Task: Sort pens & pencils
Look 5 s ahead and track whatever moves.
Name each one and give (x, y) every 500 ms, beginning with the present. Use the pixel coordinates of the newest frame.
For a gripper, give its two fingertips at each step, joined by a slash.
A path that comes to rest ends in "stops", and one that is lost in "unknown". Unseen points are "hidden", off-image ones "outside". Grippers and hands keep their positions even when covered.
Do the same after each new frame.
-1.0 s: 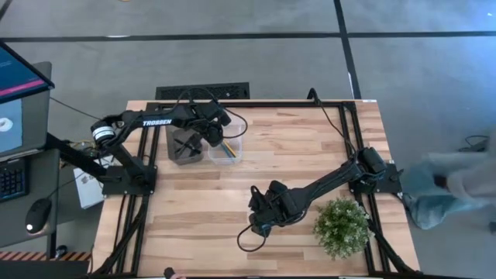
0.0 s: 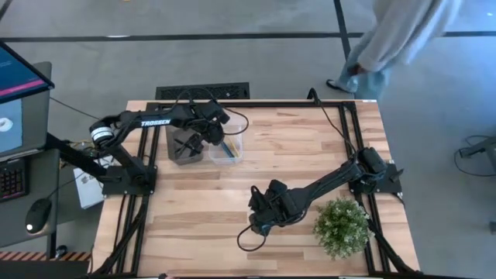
robot's left gripper: (220, 136)/(219, 138) (220, 111)/(220, 114) (200, 113)/(201, 116) (190, 128)/(191, 131) (187, 135)/(188, 138) stops
robot's right gripper: (258, 211)/(263, 200) (253, 183)/(258, 171) (254, 155)/(259, 142) (278, 150)/(281, 138) (294, 153)/(296, 143) (296, 153)/(299, 142) (295, 158)/(297, 148) (298, 151)/(301, 140) (303, 149)/(306, 138) (310, 149)/(313, 139) (311, 150)/(313, 140)

